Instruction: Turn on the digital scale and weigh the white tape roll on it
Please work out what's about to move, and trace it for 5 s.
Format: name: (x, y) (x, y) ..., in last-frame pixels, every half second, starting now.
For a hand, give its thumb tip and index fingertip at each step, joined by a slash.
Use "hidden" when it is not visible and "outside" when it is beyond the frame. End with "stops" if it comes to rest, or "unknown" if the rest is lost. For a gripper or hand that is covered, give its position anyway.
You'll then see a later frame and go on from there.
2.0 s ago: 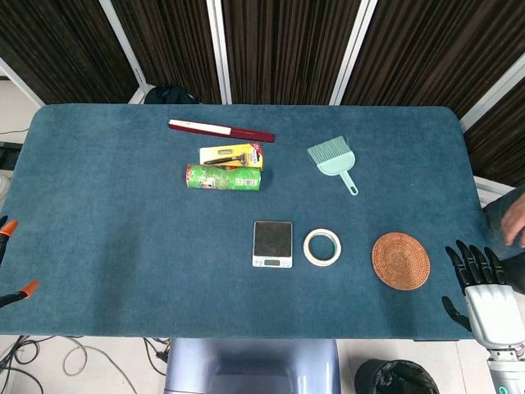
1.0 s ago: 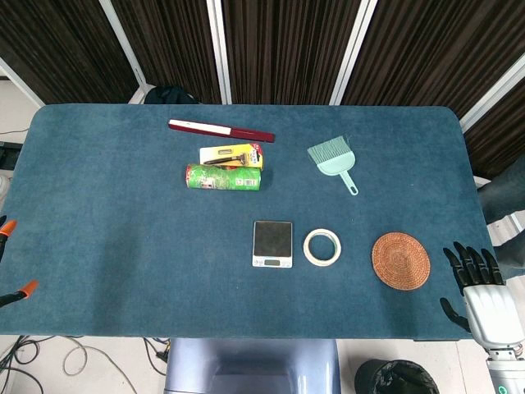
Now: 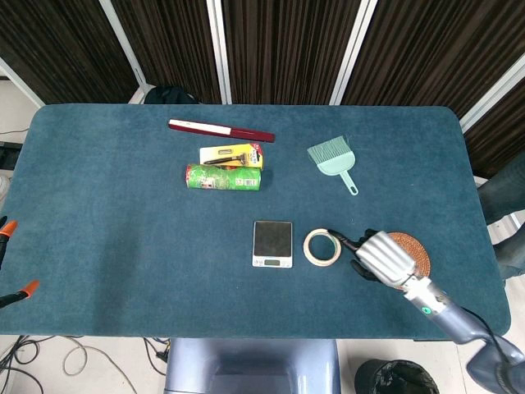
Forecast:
right robot hand: (352, 261)/(327, 231) (320, 264)/(288, 240) (303, 270)/(269, 255) (297, 272)/(265, 260) (291, 273)/(262, 262) (286, 273)/(257, 262) stops

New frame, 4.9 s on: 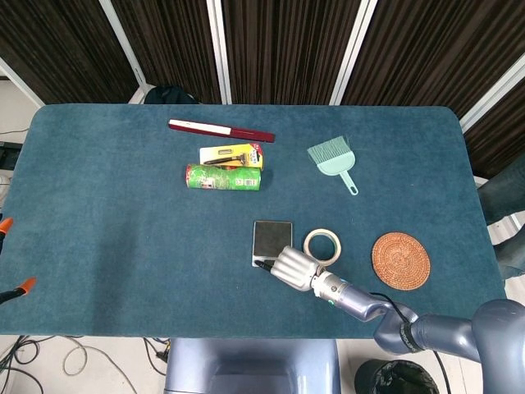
white tape roll: (322, 247) (322, 247) (322, 247) (322, 247) hidden (322, 247) (322, 247) (322, 247) (322, 247) (305, 244) (279, 243)
right robot hand: (282, 273)/(255, 262) (281, 273)/(254, 262) (281, 273)/(253, 262) (284, 263)/(251, 239) (302, 260)/(273, 228) (317, 267)/(291, 233) (325, 267)/(299, 233) (328, 266)/(302, 232) (328, 266)/(305, 236) (313, 262)/(289, 231) (286, 262)/(262, 231)

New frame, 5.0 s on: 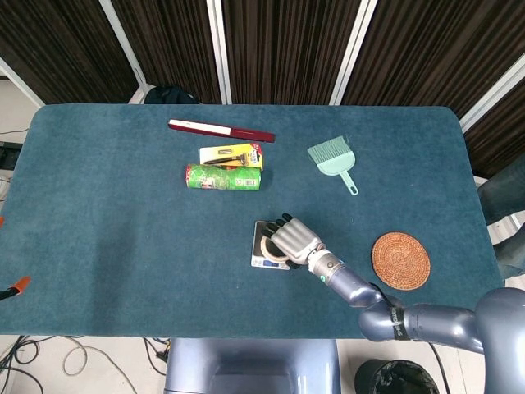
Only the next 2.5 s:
right robot hand: (286, 262)/(262, 231) (282, 260)/(257, 229) (284, 259)/(257, 227) (284, 261)/(256, 229) (300, 257)/(271, 219) (313, 253)/(282, 211)

